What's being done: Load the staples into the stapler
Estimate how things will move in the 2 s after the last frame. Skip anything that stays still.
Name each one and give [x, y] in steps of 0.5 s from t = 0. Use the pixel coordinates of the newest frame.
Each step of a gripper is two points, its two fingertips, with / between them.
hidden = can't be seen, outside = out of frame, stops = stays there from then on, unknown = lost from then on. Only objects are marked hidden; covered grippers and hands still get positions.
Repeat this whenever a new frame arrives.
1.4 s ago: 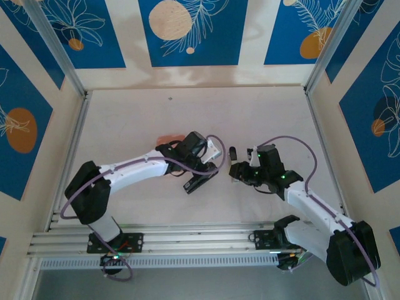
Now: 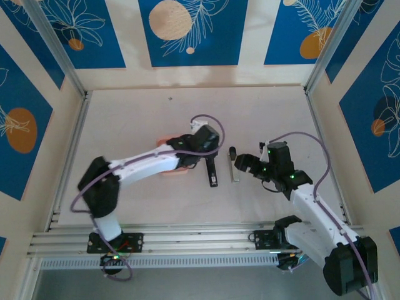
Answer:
robot's left gripper: [194, 143]/[212, 144] [126, 140]/[151, 141] [115, 153]/[137, 153] [113, 147]/[135, 146] [116, 140]/[138, 140]
robot's right gripper: [237, 161]/[251, 167] [254, 143]/[274, 147] [254, 139]/[274, 140] [252, 138]/[271, 138] [252, 138]/[271, 137]

